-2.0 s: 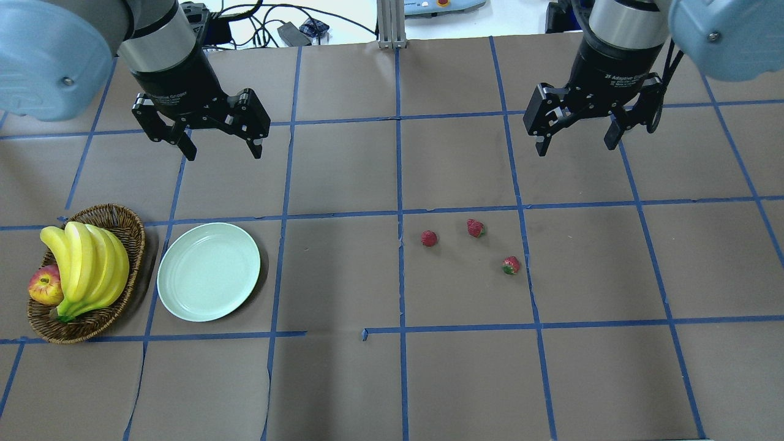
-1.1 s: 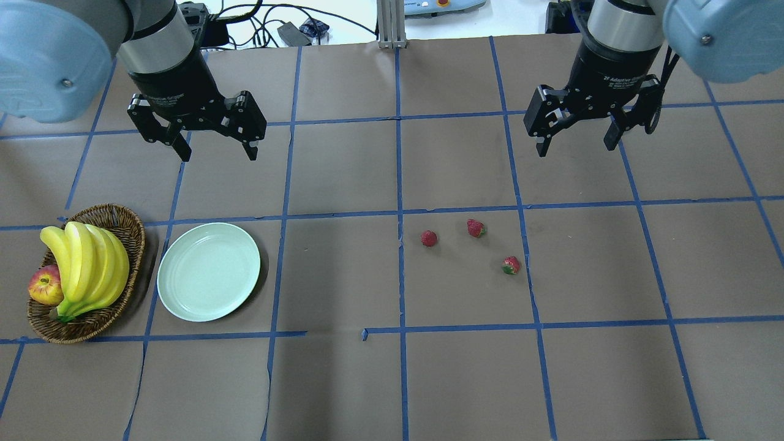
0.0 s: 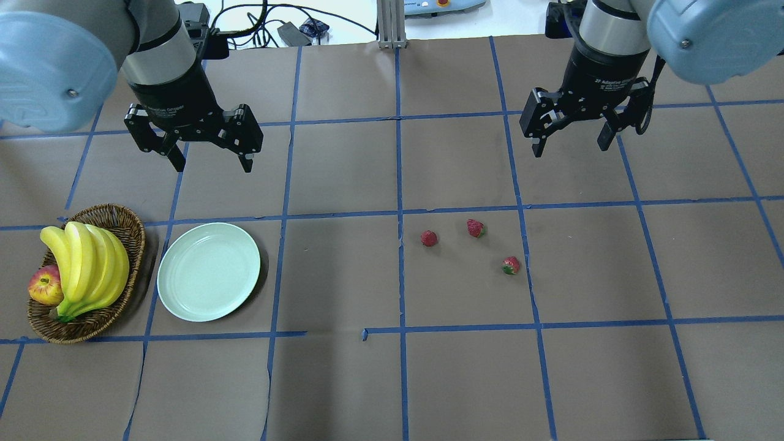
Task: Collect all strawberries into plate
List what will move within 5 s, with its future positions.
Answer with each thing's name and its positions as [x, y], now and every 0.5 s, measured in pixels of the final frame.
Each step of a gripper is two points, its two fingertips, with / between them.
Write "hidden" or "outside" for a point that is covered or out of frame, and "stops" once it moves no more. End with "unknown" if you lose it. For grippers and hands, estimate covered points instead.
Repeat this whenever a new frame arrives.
red strawberry: [475, 228] [475, 228] [475, 228] [475, 228] [475, 228] [475, 228] [477, 228] [481, 223] [454, 211] [417, 197] [391, 201]
robot's left gripper: [186, 168]/[247, 168] [196, 178]/[257, 179] [201, 185]/[261, 187] [201, 185]/[261, 187] [202, 188]/[261, 189] [202, 190]/[261, 192] [202, 191]/[262, 193] [202, 190]/[261, 192] [199, 188]/[259, 190] [162, 177]/[223, 178] [140, 177]/[202, 179]
robot's right gripper: [538, 152]/[599, 146] [515, 157]/[569, 154] [474, 190]/[521, 187] [467, 221]/[510, 216] [465, 228]/[506, 223] [462, 232]/[502, 227] [463, 235]/[498, 231] [472, 232]/[487, 230] [465, 204]/[481, 203] [417, 188]/[434, 187] [375, 213]/[391, 212]

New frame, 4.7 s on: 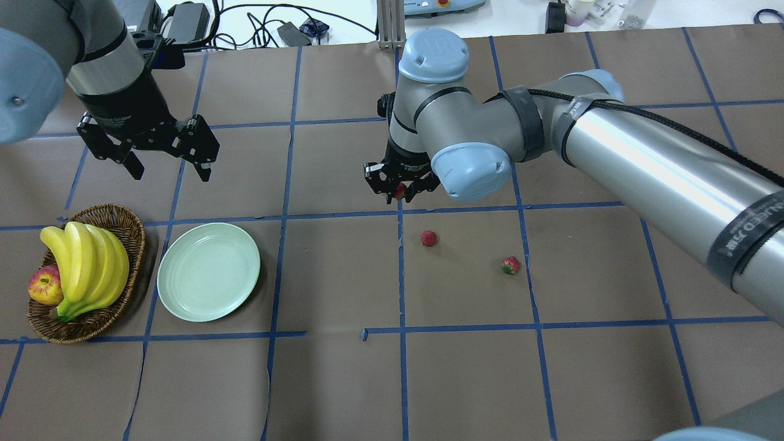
red strawberry: [399, 190] [382, 210] [371, 226] [363, 236] [351, 249] [343, 254] stops
robot's left gripper: [145, 176]/[207, 177] [140, 179]/[201, 181] [141, 181]/[202, 183] [141, 182]/[203, 184] [142, 183]/[203, 185] [147, 187]/[207, 189] [153, 198]/[213, 199] stops
robot's right gripper: [392, 199]/[409, 198] [366, 224]/[383, 222] [363, 234]/[379, 233] [357, 240]/[376, 239] [350, 245]/[386, 243] [367, 227]/[414, 222] [394, 233]/[439, 222] [409, 236]/[452, 224] [412, 245]/[451, 234] [422, 247]/[441, 242] [422, 237]/[436, 233]

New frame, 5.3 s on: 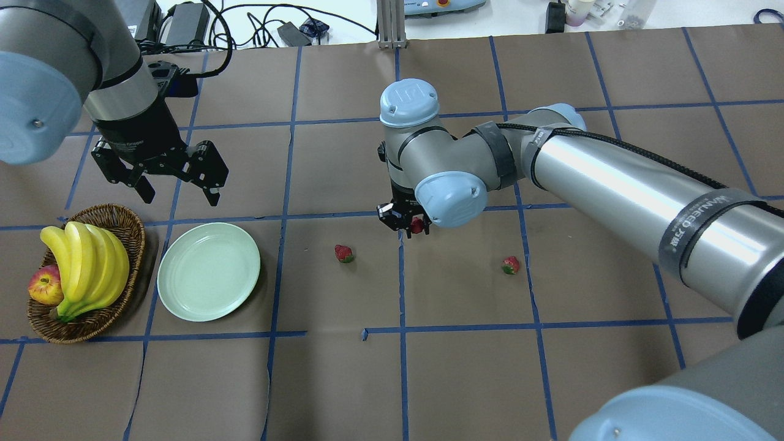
small round red strawberry: [416, 225] [396, 239] [376, 251] stops
robot's right gripper: [410, 235]/[425, 232] [375, 254]/[390, 252] [369, 259]/[387, 255] [360, 244]/[404, 239] [423, 228]/[471, 220] [487, 222]/[535, 217] [501, 244]/[548, 248] [496, 267]/[542, 272] [496, 261]/[538, 266] [498, 262]/[535, 266] [502, 264]/[533, 267]

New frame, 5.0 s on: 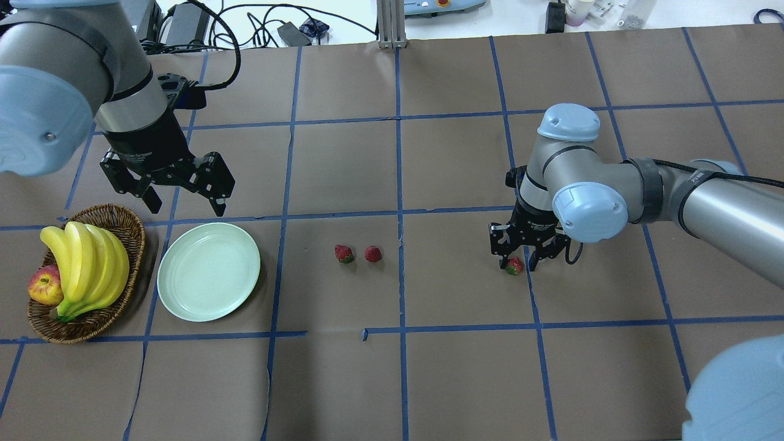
red strawberry with green top: [514, 266] [508, 243] [500, 220] [449, 214] [399, 207] [376, 214] [374, 222] stops
robot's left gripper: [161, 210]/[220, 212] [161, 210]/[220, 212] [162, 210]/[221, 212] [162, 209]/[222, 211] [172, 211]/[231, 213] [175, 212]/[235, 214] [173, 211]/[233, 214] [173, 212]/[232, 214] [173, 211]/[232, 214] [182, 217]/[241, 220] [209, 211]/[268, 206]
robot's right gripper: [502, 264]/[533, 266] [511, 262]/[527, 262] [490, 223]/[506, 222] [422, 211]/[438, 210] [386, 207]/[401, 207] [370, 216]/[385, 216] [368, 223]/[383, 222] [360, 225]/[394, 223] [368, 211]/[414, 207] [457, 181]/[508, 176] [541, 156]/[599, 150]

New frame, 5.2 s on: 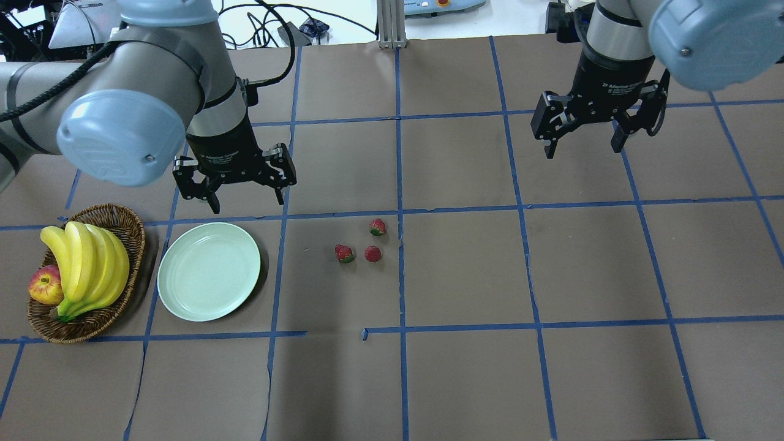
red strawberry: [344, 254] [344, 254] [344, 254] [344, 254] [344, 254] [344, 254] [342, 255] [340, 253] [330, 247] [293, 229] [236, 237]
robot's left gripper: [221, 210]/[279, 201] [263, 215]/[313, 194] [295, 228]/[335, 202] [315, 237]/[351, 211] [320, 251]/[351, 229] [323, 264]/[352, 243] [326, 269]/[352, 252] [331, 269]/[348, 258] [329, 260]/[341, 253] [286, 241]/[301, 236] [222, 241]/[238, 240]
robot's right gripper: [550, 155]/[611, 149] [557, 160]/[622, 155] [555, 169]/[619, 164] [554, 171]/[618, 167] [552, 185]/[614, 181] [551, 190]/[613, 186] stops

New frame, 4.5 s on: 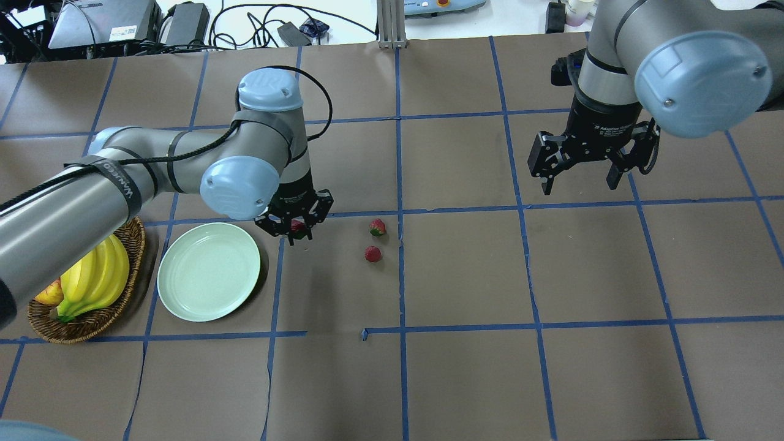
red strawberry: [298, 228] [241, 236] [194, 249] [177, 268] [181, 265] stops
robot's left gripper: [291, 242]/[306, 237] [226, 240]/[243, 239] [193, 255]/[209, 256] [176, 258]/[223, 260] [182, 242]/[228, 247] [217, 215]/[262, 224] [264, 201]/[307, 205] [316, 200]/[358, 200] [342, 215]/[381, 211] [355, 228]/[390, 224] [367, 230]/[381, 229]

